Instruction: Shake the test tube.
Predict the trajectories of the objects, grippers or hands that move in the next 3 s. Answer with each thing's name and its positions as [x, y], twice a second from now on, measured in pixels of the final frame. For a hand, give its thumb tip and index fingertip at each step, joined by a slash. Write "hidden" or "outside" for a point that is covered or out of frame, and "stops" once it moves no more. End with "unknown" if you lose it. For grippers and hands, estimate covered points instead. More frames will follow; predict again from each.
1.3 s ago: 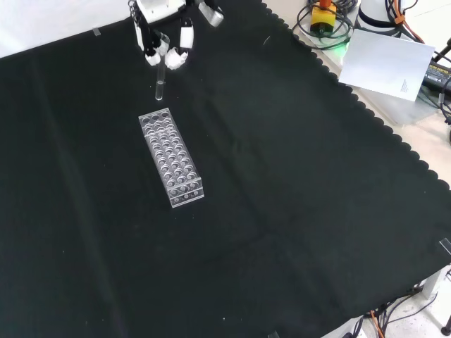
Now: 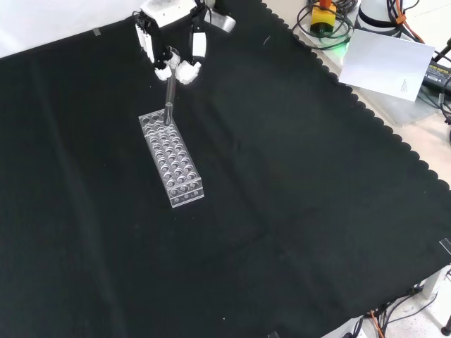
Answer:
clear test tube: [171, 88] [160, 59] [158, 51] [170, 83] [165, 71] [160, 59] [163, 70]
white and black robot hand: [173, 61]/[164, 75] [163, 35]/[153, 49] [162, 27]/[151, 41] [173, 59]/[164, 74] [168, 47]/[158, 62] [162, 37]/[152, 52] [165, 48]/[155, 63]

